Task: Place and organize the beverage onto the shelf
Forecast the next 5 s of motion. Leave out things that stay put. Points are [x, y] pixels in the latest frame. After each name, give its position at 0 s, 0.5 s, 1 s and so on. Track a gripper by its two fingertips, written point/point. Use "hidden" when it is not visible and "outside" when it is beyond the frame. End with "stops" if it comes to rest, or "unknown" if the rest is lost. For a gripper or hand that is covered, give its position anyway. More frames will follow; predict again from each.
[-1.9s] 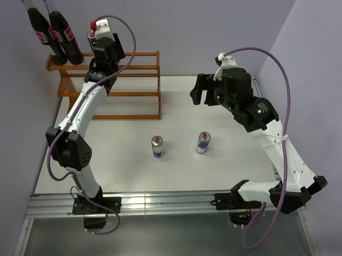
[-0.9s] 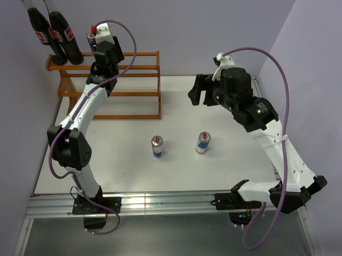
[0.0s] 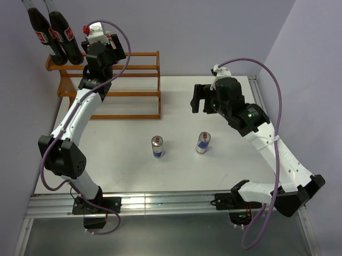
blue and silver Red Bull can: [203, 143] [203, 143] [203, 143] [202, 143] [204, 135] [202, 124] [191, 119] [183, 119] [181, 117] [166, 97] [147, 64]
robot's left gripper: [101, 49]/[119, 45] [95, 49]/[117, 44] [113, 69]/[134, 67] [126, 79]/[146, 79] [152, 99]/[167, 108] [172, 112]/[183, 128] [180, 117]/[190, 134] [183, 120]/[188, 129] [180, 118]/[187, 126] [165, 104]/[174, 111] [142, 65]/[154, 67]
robot's right gripper: [192, 102]/[212, 101] [198, 120]/[215, 120] [199, 137]/[215, 136] [199, 138]/[210, 137] [201, 132]/[212, 131] [199, 121]/[211, 118] [187, 117]/[199, 113] [179, 119]/[191, 114] [175, 116]/[189, 111] [184, 106]/[204, 104] [198, 103]/[219, 103]

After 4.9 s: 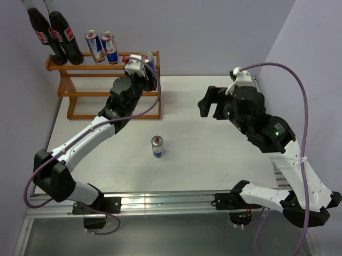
blue and silver Red Bull can: [149, 66] [132, 53] [127, 49] stops
blue and silver Red Bull can: [158, 147] [158, 147] [158, 147] [158, 147] [158, 147] [158, 147] [158, 147] [158, 147] [158, 147] [160, 146] [178, 131]
robot's left gripper: [145, 70]/[157, 72] [127, 56]/[139, 56] [121, 53]/[132, 53] [120, 52]/[132, 51] [120, 52]/[135, 51] [116, 49]/[134, 48] [106, 51]/[127, 47] [108, 83]/[127, 78] [108, 87]/[128, 83] [111, 89]/[130, 85] [131, 93]/[149, 96]
robot's right gripper: [199, 102]/[220, 102] [194, 105]/[215, 104] [193, 105]/[214, 104] [191, 105]/[212, 104] [189, 107]/[209, 105] [184, 109]/[204, 106] [163, 127]/[180, 121] [151, 145]/[167, 136] [154, 146]/[164, 140] [157, 145]/[166, 138] [177, 127]/[188, 123]

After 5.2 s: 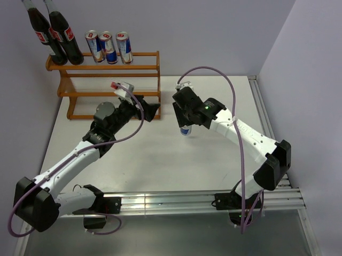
blue and silver Red Bull can: [186, 124] [184, 116] [176, 117] [168, 118] [167, 118] [166, 117] [164, 115] [160, 110] [154, 89] [147, 60] hidden
robot's left gripper: [144, 97]/[159, 104] [164, 111]/[174, 125] [168, 114]/[179, 130] [168, 115]/[177, 127] [168, 115]/[177, 126] [169, 117]/[176, 125] [167, 115]/[175, 123] [163, 112]/[171, 119] [152, 93]/[163, 96] [145, 62]/[157, 63] [140, 55]/[152, 56]
robot's right gripper: [182, 121]/[193, 118] [181, 113]/[193, 109] [174, 114]/[185, 109] [167, 117]/[179, 111] [165, 118]/[177, 112] [163, 117]/[175, 111] [158, 116]/[171, 109] [162, 111]/[180, 105] [189, 97]/[210, 96] [188, 102]/[207, 100] [186, 102]/[206, 100]

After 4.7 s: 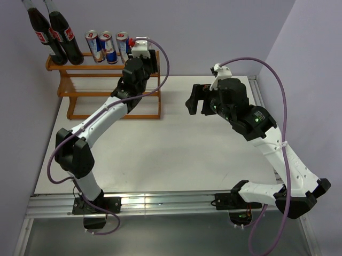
blue and silver Red Bull can: [145, 53] hidden hidden hidden hidden hidden [139, 47] stops
robot's left gripper: [143, 55]/[155, 56] [140, 53]/[152, 53] [136, 51]/[148, 50] [134, 50]/[145, 50] [134, 50]/[145, 50] [135, 51]/[149, 51] [131, 51]/[150, 51] [123, 52]/[144, 52] [101, 73]/[124, 70] [84, 106]/[107, 102] [82, 119]/[105, 115]
robot's right gripper: [187, 102]/[207, 100] [186, 102]/[205, 100] [186, 102]/[205, 100] [185, 103]/[204, 100] [184, 103]/[204, 100] [184, 103]/[204, 100] [184, 103]/[204, 100] [191, 100]/[212, 98] [204, 98]/[226, 99] [218, 107]/[240, 109] [223, 121]/[245, 123]

